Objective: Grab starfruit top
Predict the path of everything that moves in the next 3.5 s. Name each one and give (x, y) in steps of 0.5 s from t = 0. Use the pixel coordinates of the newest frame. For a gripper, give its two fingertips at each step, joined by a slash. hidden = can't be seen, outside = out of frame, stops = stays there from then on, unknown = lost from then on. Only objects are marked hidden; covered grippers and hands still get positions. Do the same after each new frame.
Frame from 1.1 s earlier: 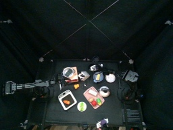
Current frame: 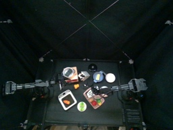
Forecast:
robot's right gripper: (85, 94)/(89, 91) (80, 102)/(85, 100) (79, 105)/(85, 104) (79, 103)/(85, 103) (79, 104)/(85, 104) (79, 106)/(84, 106) stops

